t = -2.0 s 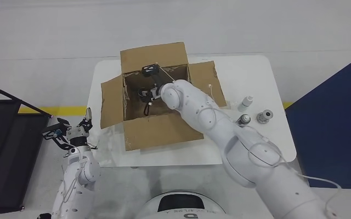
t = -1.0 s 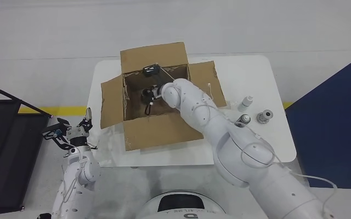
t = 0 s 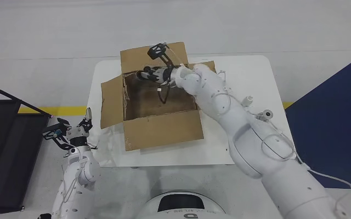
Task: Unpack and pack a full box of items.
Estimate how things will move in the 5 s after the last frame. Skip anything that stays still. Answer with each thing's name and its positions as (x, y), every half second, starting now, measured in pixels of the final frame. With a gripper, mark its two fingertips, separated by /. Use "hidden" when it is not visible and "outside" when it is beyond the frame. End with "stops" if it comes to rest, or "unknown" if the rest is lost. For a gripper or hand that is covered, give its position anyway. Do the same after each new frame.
open cardboard box: (159, 96) (159, 96) (159, 96) (159, 96) (159, 96) (159, 96) (159, 96) (159, 96) (158, 97) (153, 97) (150, 97)
dark metal cylinder: (144, 76) (163, 72) (180, 73) (209, 84) (228, 103) (229, 119) (225, 125) hidden hidden hidden hidden
robot's right gripper: (143, 72)/(143, 72) (159, 60)/(159, 59) (187, 66)/(187, 66) (220, 78)/(220, 78) (245, 102)/(246, 102) (236, 118)/(236, 118) (230, 120)/(232, 119) (220, 113)/(232, 110) (195, 115)/(212, 105) (176, 123)/(187, 111) (171, 108)/(188, 86)

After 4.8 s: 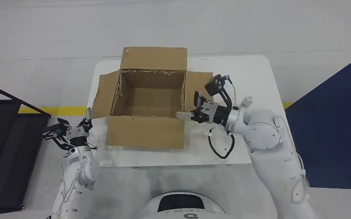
robot's left gripper: (58, 120)/(90, 109) (58, 120)/(90, 109) (37, 118)/(70, 105) (28, 107)/(66, 95) (16, 99)/(58, 85) (49, 77)/(91, 77) (77, 80)/(115, 84) (112, 91)/(141, 103) (125, 106)/(151, 121) (116, 99)/(144, 112) (128, 109)/(152, 124)
robot's right gripper: (175, 115)/(192, 96) (171, 109)/(188, 87) stops

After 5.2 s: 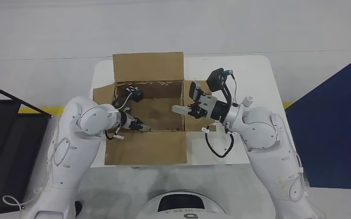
robot's left gripper: (128, 113)/(151, 129) (126, 111)/(150, 125) (130, 115)/(154, 130) (130, 113)/(155, 128) (130, 113)/(155, 128) (130, 113)/(155, 128) (136, 108)/(159, 122) (138, 104)/(162, 119) (113, 96)/(134, 108) (95, 99)/(113, 101) (86, 110)/(98, 106)
robot's right gripper: (171, 109)/(188, 87) (171, 109)/(188, 87) (171, 109)/(188, 87) (171, 109)/(188, 87) (171, 109)/(188, 87) (171, 109)/(188, 87) (171, 109)/(188, 87) (171, 109)/(188, 87) (171, 109)/(188, 87) (168, 110)/(187, 88) (154, 106)/(176, 82)

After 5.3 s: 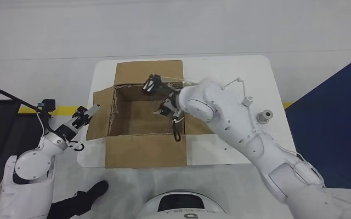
small silver metal part: hidden hidden hidden hidden hidden hidden hidden hidden hidden (237, 119) (251, 131)
robot's right gripper: (153, 116)/(171, 88) (161, 123)/(165, 108) (165, 130)/(167, 119) (165, 135)/(167, 121) (169, 138)/(171, 125) (175, 134)/(177, 125) (167, 118)/(167, 118) (145, 90)/(146, 89) (193, 85)/(193, 85) (245, 123)/(245, 123) (256, 132)/(257, 132)

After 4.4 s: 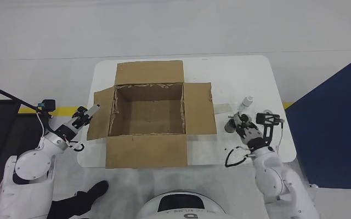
small silver metal part: (235, 117) (248, 128) (253, 134) (253, 133) (253, 133) (253, 133) (253, 133) (253, 133) (253, 133) hidden hidden
robot's right gripper: (238, 115)/(239, 115) (255, 132)/(255, 132) (257, 133)/(257, 133) (251, 128)/(268, 142) (249, 122)/(272, 139) (249, 122)/(272, 139) (258, 126)/(282, 147) (254, 131)/(267, 140) (253, 127)/(267, 135) (253, 129)/(264, 134) (262, 132)/(263, 132)

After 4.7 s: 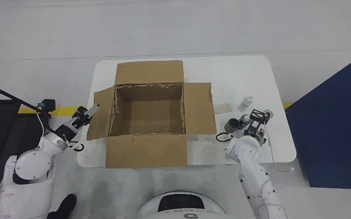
small silver metal part: hidden hidden hidden (242, 117) (184, 111) (154, 108) (164, 110) (170, 112) stops
robot's right gripper: (255, 130)/(263, 133) (263, 128)/(263, 128) (252, 129)/(253, 129) (247, 114)/(247, 114) (167, 105)/(167, 105) (156, 104)/(156, 104) (157, 99)/(169, 98) (208, 80)/(224, 87) (247, 87)/(258, 100) (245, 87)/(263, 101) (251, 95)/(257, 99)

